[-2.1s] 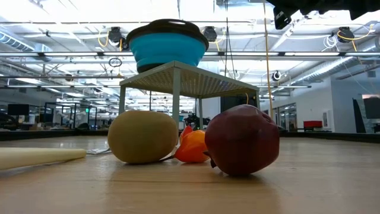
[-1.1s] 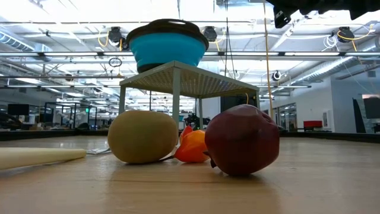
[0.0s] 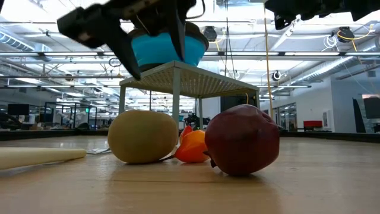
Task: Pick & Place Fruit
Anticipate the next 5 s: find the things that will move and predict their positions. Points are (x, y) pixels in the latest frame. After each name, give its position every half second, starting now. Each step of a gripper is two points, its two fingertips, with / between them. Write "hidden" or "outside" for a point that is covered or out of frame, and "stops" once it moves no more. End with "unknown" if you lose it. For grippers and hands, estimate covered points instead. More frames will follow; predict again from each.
left gripper: (140, 80)/(182, 60) (135, 96)/(179, 78) (142, 92)/(187, 70) (145, 92)/(197, 61) (147, 91)/(208, 51) (144, 93)/(207, 52) (126, 112)/(188, 86) (111, 138)/(174, 126) (111, 143)/(172, 135) (112, 149)/(171, 144) (111, 146)/(166, 145)

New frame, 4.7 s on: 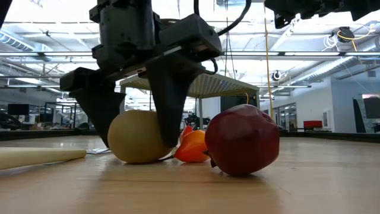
tan kiwi fruit: (142, 137) (135, 132) (137, 81) (145, 1) hidden hidden hidden hidden hidden hidden (173, 1)
left gripper: (112, 151)/(170, 147) (111, 143)/(163, 144) (120, 91)/(160, 89) (135, 11)/(161, 0) outside outside outside outside outside outside (170, 9)/(183, 0)

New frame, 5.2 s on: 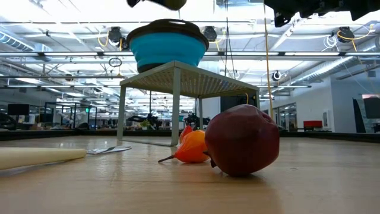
tan kiwi fruit: (173, 1) (170, 7) (167, 13) hidden hidden hidden hidden hidden hidden hidden hidden
left gripper: (170, 9)/(183, 0) (166, 14)/(180, 7) (162, 20)/(177, 14) (160, 26)/(175, 21) (160, 34)/(174, 29) (160, 41)/(173, 37) (160, 43)/(173, 38) (160, 43)/(177, 36) (155, 34)/(171, 24) (148, 18)/(160, 7) outside

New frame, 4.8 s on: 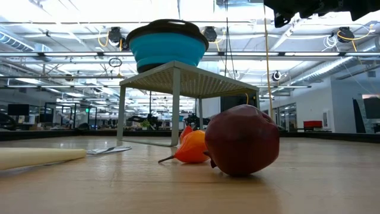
left gripper: outside outside outside (98, 1)/(85, 0) (96, 4)/(81, 0) (92, 10)/(76, 0) (85, 21)/(67, 1) (78, 31)/(60, 2) (78, 32)/(60, 4) (77, 35)/(59, 7) (77, 35)/(59, 7)
right gripper: (264, 4)/(265, 1) (264, 4)/(265, 1) (264, 4)/(265, 1) (264, 4)/(265, 1) (264, 3)/(265, 1) (264, 3)/(265, 1) (264, 4)/(265, 1) (264, 5)/(266, 3) (269, 11)/(270, 8) (275, 51)/(279, 56) (277, 102)/(281, 105)

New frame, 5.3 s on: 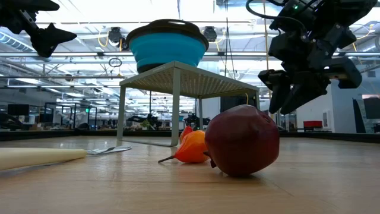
small red fruit: hidden hidden hidden hidden hidden hidden hidden hidden (287, 41) (308, 17) (292, 21)
right gripper: (271, 113)/(283, 114) (260, 125)/(275, 129) (254, 128)/(270, 133) (252, 129)/(268, 133) (251, 135)/(269, 140) (252, 130)/(267, 135) (254, 124)/(263, 128) (268, 92)/(274, 85) (285, 56)/(287, 37) (308, 28)/(310, 9) (291, 31)/(293, 11)

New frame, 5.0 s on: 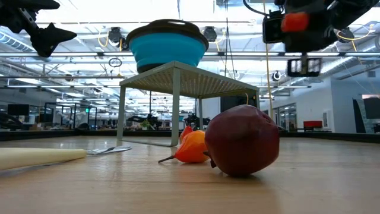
small red fruit: (295, 22) (249, 1) (237, 1) (226, 3) (207, 3) (190, 23) hidden hidden hidden hidden hidden
right gripper: (294, 33)/(296, 11) (246, 7)/(252, 0) (236, 5)/(239, 0) (227, 5)/(225, 0) (209, 5)/(206, 0) (190, 26)/(188, 21) (180, 43)/(178, 39) (182, 45)/(175, 39) (184, 46)/(173, 39) (194, 29)/(184, 24) (205, 11)/(195, 9)

